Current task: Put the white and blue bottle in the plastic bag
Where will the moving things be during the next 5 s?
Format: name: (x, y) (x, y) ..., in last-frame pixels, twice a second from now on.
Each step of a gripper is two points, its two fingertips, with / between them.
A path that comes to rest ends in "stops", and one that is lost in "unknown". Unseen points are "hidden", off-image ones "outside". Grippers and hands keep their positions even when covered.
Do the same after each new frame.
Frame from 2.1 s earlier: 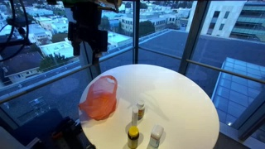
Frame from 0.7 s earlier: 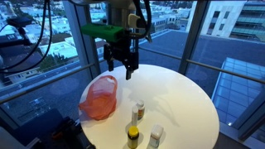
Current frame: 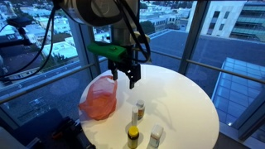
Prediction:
slim white and blue bottle: (135, 116) (135, 116) (135, 116) (135, 116) (135, 116) (135, 116) (135, 116) (134, 114) (128, 104) (121, 92) (114, 81)
gripper: (131, 89)/(116, 81) (133, 93)/(119, 85) (136, 105)/(122, 96) (139, 114)/(125, 105) (141, 115)/(127, 106) (140, 113)/(129, 107) (139, 111)/(133, 108) (139, 108)/(133, 106) (134, 96)/(129, 94) (127, 79)/(121, 78) (117, 73)/(112, 72)

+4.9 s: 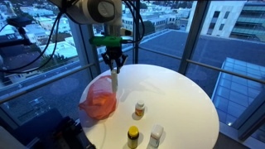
slim white and blue bottle: (114, 82) (112, 81) (111, 82) (110, 83) (110, 87) (113, 89) (115, 92) stops
red plastic bag: (100, 99) (100, 99) (100, 99) (100, 99) (101, 99) (103, 98) (106, 97) stops
gripper: (118, 74)/(113, 73) (116, 73)/(111, 72) (115, 75)/(110, 74) (112, 76)/(107, 75) (113, 80)/(108, 80) (116, 83)/(111, 82) (119, 85)/(114, 85) (120, 86)/(113, 85) (122, 82)/(109, 81) (116, 80)/(103, 77) (112, 76)/(99, 71)

